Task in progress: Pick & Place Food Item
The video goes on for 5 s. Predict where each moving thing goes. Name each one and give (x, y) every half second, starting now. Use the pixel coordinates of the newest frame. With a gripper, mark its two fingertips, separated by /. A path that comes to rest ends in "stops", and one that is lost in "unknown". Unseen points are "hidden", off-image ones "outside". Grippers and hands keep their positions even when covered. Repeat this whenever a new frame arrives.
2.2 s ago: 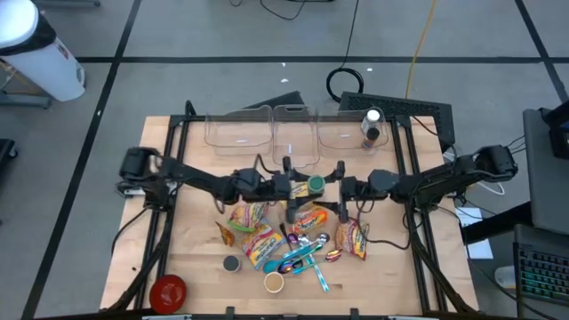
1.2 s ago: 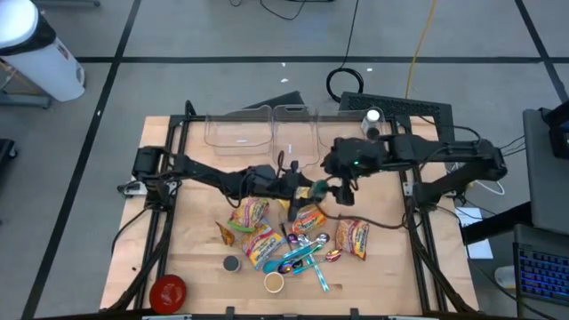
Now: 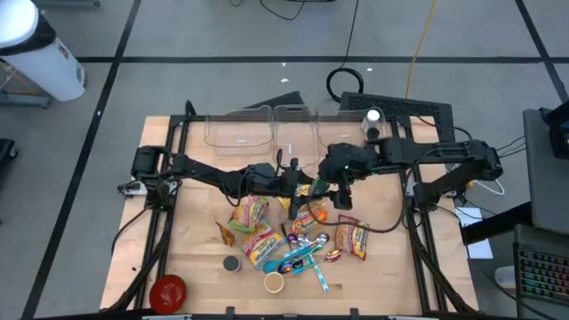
green-lidded spice jar: (317, 189) (320, 187) (328, 173) (345, 142) (357, 119) (354, 121) stops
robot's left gripper: (321, 183)/(322, 196) (321, 182)/(322, 194) (313, 169)/(316, 192) (305, 166)/(308, 185) (304, 159)/(308, 178) (305, 158)/(308, 178) (305, 159)/(308, 178) (305, 159)/(308, 178) (305, 159)/(308, 178) (302, 158)/(305, 178) (268, 173)/(268, 194)
robot's right gripper: (320, 195)/(318, 175) (320, 191)/(319, 179) (332, 178)/(333, 166) (351, 127)/(358, 118) (356, 118)/(365, 112) (349, 121)/(358, 116) (351, 119)/(359, 115) (351, 121)/(360, 117) (349, 120)/(361, 114) (347, 116)/(356, 108) (345, 197)/(339, 184)

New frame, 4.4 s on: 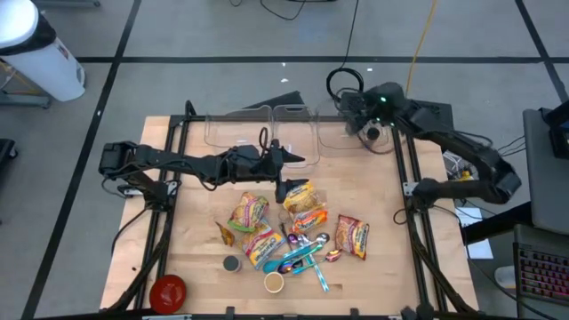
robot's left gripper: (304, 158)/(308, 179) (276, 170)/(276, 191) (264, 176)/(263, 197) (279, 201)/(279, 219) (286, 208)/(286, 223) (285, 206)/(286, 219) (286, 209)/(286, 213) (279, 205)/(280, 211) (278, 198)/(280, 216) stops
robot's right gripper: (350, 111)/(362, 104) (343, 179)/(340, 166) (329, 216)/(325, 202) stops

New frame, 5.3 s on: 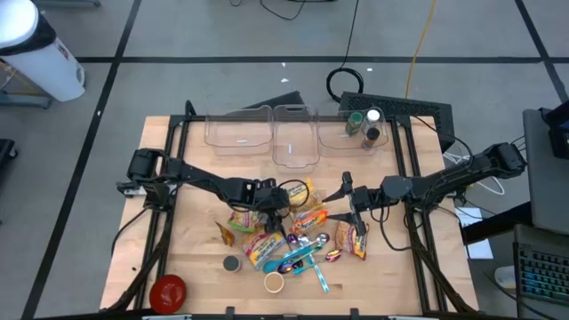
small clear spice shaker: (284, 216) (284, 214) (287, 206) (290, 207) (290, 207) (290, 207) (290, 203) (306, 192) (305, 195) stops
robot's left gripper: (283, 201)/(284, 216) (282, 203)/(282, 213) (287, 196)/(289, 207) (293, 200)/(294, 212) (294, 200)/(295, 212) (295, 198)/(296, 213) (292, 191)/(292, 207) (271, 176)/(272, 191) (302, 189)/(302, 204) (311, 190)/(312, 205) (309, 191)/(310, 205)
robot's right gripper: (325, 216)/(322, 202) (325, 216)/(322, 202) (316, 209)/(315, 194) (295, 219)/(294, 198) (291, 216)/(290, 199) (291, 213)/(290, 202) (291, 210)/(291, 198) (304, 199)/(305, 187) (303, 202)/(303, 190) (303, 205)/(303, 192) (304, 208)/(304, 192)

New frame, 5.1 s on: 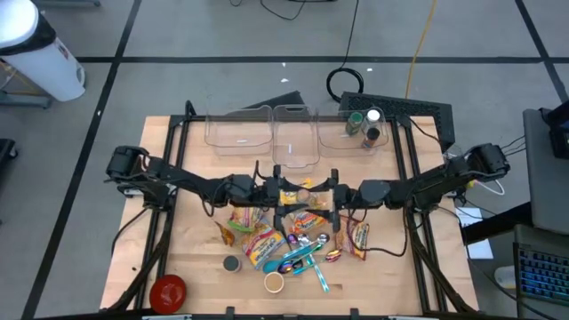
small clear spice shaker: (303, 196) (303, 197) (303, 198) (303, 199) (303, 199) (303, 199) (308, 195) (326, 172) (344, 149) (351, 135) (345, 134)
robot's left gripper: (307, 191)/(308, 204) (308, 193)/(309, 206) (308, 194)/(308, 207) (308, 194)/(308, 207) (308, 194)/(308, 207) (308, 194)/(308, 207) (306, 184)/(308, 206) (293, 181)/(295, 197) stops
robot's right gripper: (306, 208)/(307, 190) (317, 193)/(317, 173) (304, 203)/(303, 183) (306, 208)/(304, 189) (305, 205)/(304, 189) (303, 203)/(302, 193) (309, 198)/(308, 187) (330, 154)/(333, 145) (352, 132)/(358, 127) (351, 138)/(357, 133) (346, 139)/(352, 134)

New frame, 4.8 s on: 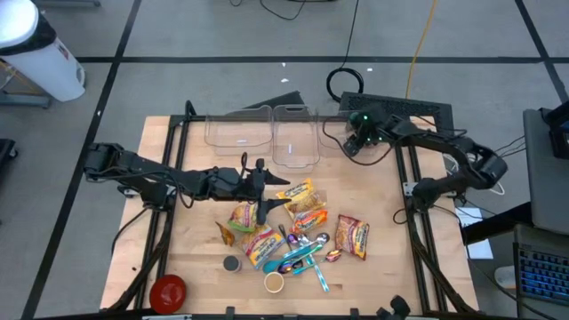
small clear spice shaker: (347, 135) (343, 133) (338, 131) (332, 131) stops
robot's left gripper: (290, 182)/(291, 199) (290, 182)/(291, 199) (290, 182)/(291, 198) (290, 182)/(291, 198) (290, 182)/(292, 198) (290, 182)/(292, 198) (290, 182)/(291, 198) (290, 188)/(290, 204) (270, 222)/(267, 237) (237, 246)/(235, 262) (232, 255)/(230, 271)
robot's right gripper: (348, 139)/(353, 134) (343, 135)/(348, 130) (333, 123)/(338, 118) (324, 128)/(330, 124) (325, 129)/(331, 124) (324, 130)/(332, 122) (329, 133)/(335, 122) (334, 221)/(326, 206) (334, 235)/(327, 219) stops

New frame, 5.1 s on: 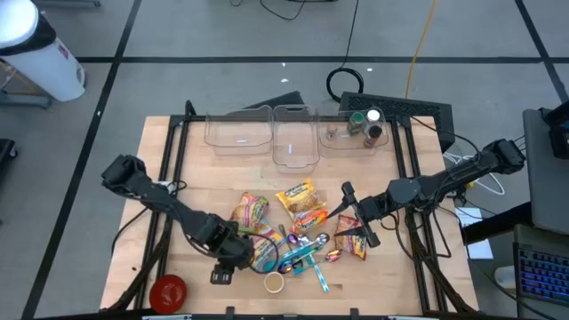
small amber bottle: hidden hidden hidden hidden hidden (246, 203) (262, 196) (279, 188) (285, 187) (285, 190) (286, 194)
robot's left gripper: (233, 251)/(231, 267) (232, 230)/(232, 246) (215, 209)/(215, 225) (214, 206)/(213, 219) (212, 210)/(212, 210) (243, 188)/(243, 188) (270, 188)/(271, 188) (273, 173)/(273, 173) (278, 169)/(278, 169) (278, 177)/(278, 177) (279, 184)/(279, 184)
robot's right gripper: (334, 234)/(327, 218) (334, 234)/(327, 219) (334, 235)/(327, 220) (334, 235)/(327, 219) (334, 235)/(327, 219) (321, 207)/(322, 191) (300, 196)/(303, 181) (291, 198)/(294, 183) (281, 191)/(285, 177) (281, 185)/(283, 177) (287, 183)/(287, 183)

